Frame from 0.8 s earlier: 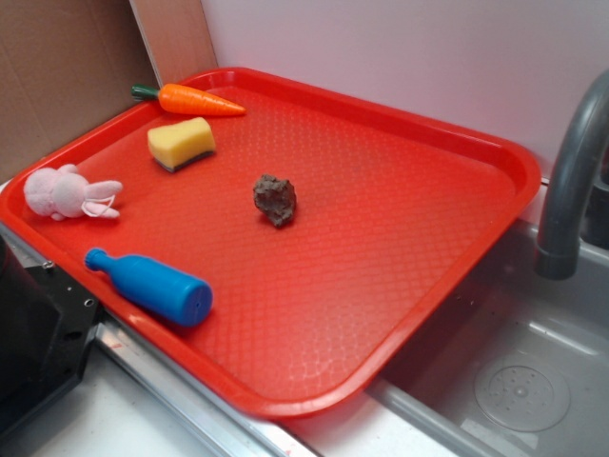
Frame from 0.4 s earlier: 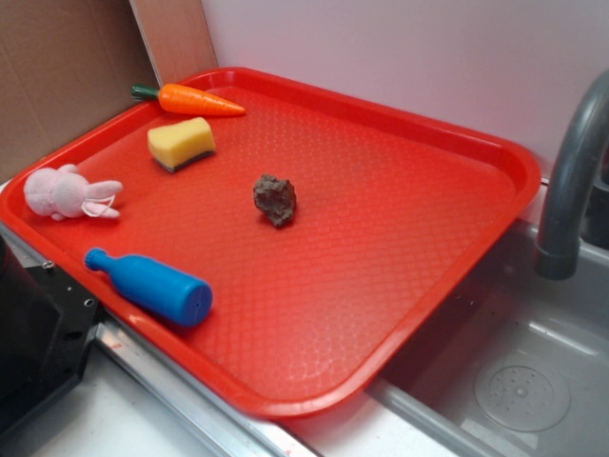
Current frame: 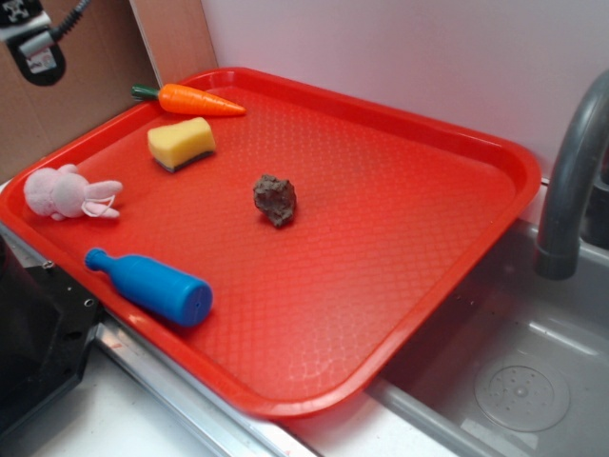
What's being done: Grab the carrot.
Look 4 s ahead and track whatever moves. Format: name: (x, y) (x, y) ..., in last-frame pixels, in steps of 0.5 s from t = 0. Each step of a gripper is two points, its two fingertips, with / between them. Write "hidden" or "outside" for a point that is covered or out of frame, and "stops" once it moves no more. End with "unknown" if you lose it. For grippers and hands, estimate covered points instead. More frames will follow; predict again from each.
orange toy carrot: (189, 100) (189, 100) (189, 100) (189, 100) (189, 100) (189, 100) (178, 108) (152, 74) (121, 22)
robot's right gripper: (42, 43)/(64, 73) (60, 34)/(70, 75) (78, 36)/(87, 79) (139, 58)/(141, 101) (170, 65)/(160, 104) (192, 81)/(179, 122) (187, 95)/(179, 123) (147, 81)/(152, 109) (120, 7)/(134, 33)

